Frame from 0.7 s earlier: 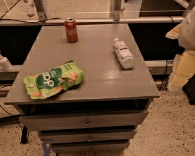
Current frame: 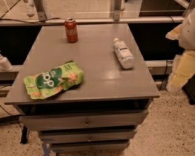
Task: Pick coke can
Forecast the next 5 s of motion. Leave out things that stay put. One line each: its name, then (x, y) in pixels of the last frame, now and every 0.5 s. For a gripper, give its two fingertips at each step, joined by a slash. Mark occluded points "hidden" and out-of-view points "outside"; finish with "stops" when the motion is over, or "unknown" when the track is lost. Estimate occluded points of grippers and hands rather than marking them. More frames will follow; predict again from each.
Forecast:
robot gripper: (171, 90)/(167, 37) (153, 87)/(155, 43) (130, 78)/(137, 44) (121, 70)/(129, 39) (114, 67)/(122, 36) (105, 63)/(113, 33) (92, 55)/(101, 27) (77, 48)/(90, 24) (70, 42)/(86, 23) (66, 35)/(80, 22) (62, 32)/(74, 22)

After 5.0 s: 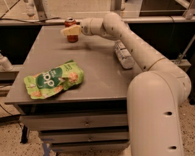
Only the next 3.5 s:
red Coca-Cola can: (71, 30) (71, 30) (72, 30) (68, 29) (65, 29) (63, 30) (62, 30) (63, 19)
robot gripper: (62, 32)/(74, 22) (63, 34)/(72, 25) (66, 33)/(70, 27) (62, 33)/(66, 27) (59, 34)/(64, 27) (57, 35)/(62, 28) (56, 35)/(61, 28) (57, 26)/(62, 17)

